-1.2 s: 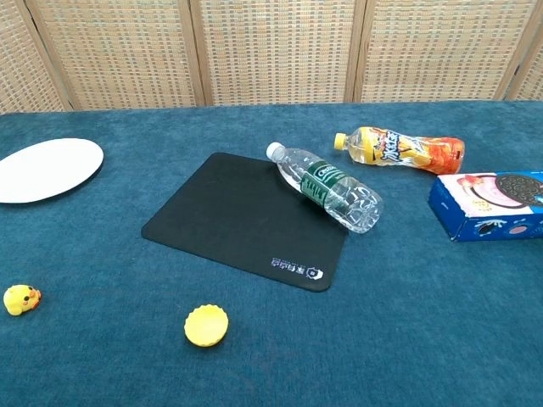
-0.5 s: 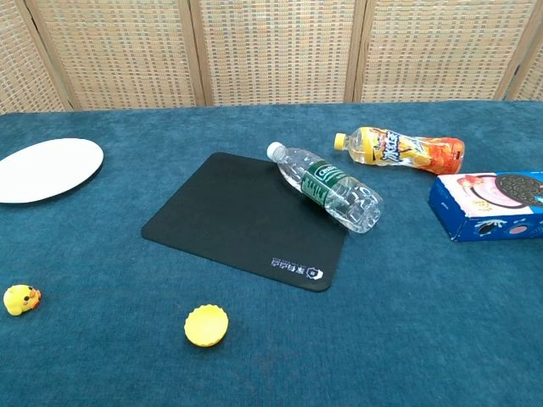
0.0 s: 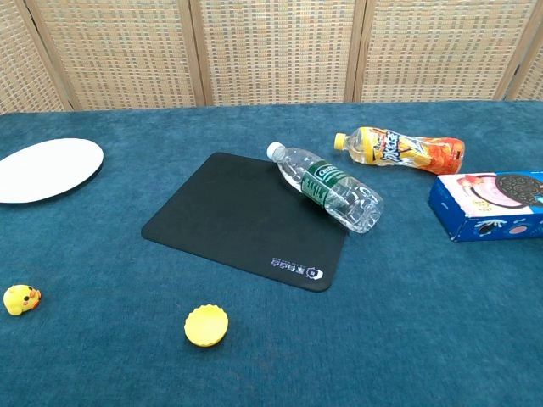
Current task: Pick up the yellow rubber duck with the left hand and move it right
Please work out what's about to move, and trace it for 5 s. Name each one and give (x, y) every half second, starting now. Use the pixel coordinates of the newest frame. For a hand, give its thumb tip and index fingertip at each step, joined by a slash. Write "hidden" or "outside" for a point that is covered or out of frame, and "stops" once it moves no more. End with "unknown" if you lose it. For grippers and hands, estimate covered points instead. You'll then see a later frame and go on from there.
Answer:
yellow rubber duck: (21, 299) (21, 299) (21, 299) (21, 299) (21, 299) (21, 299) (20, 302) (20, 300) (55, 277) (134, 264) (187, 285)
left robot hand: outside outside outside (0, 309)/(8, 265) (0, 311)/(14, 269) (0, 315)/(26, 276) (0, 319)/(33, 285) (5, 311)/(32, 288) (42, 289)/(67, 266) (122, 276)/(145, 254) (175, 297)/(199, 274)

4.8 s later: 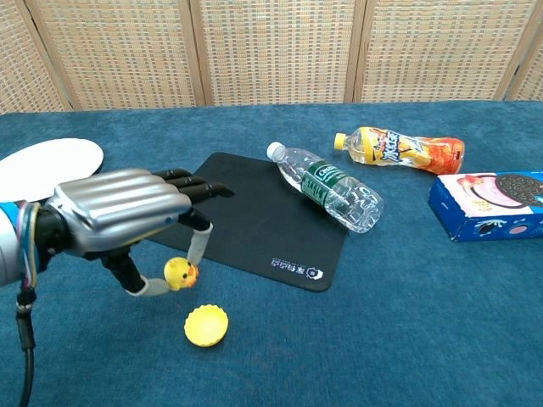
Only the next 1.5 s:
yellow rubber duck: (181, 274) (200, 307) (205, 323) (204, 324)
left robot hand: (168, 285)/(192, 262) (187, 320)/(213, 297) (190, 325)/(232, 292) (177, 292)/(246, 214)

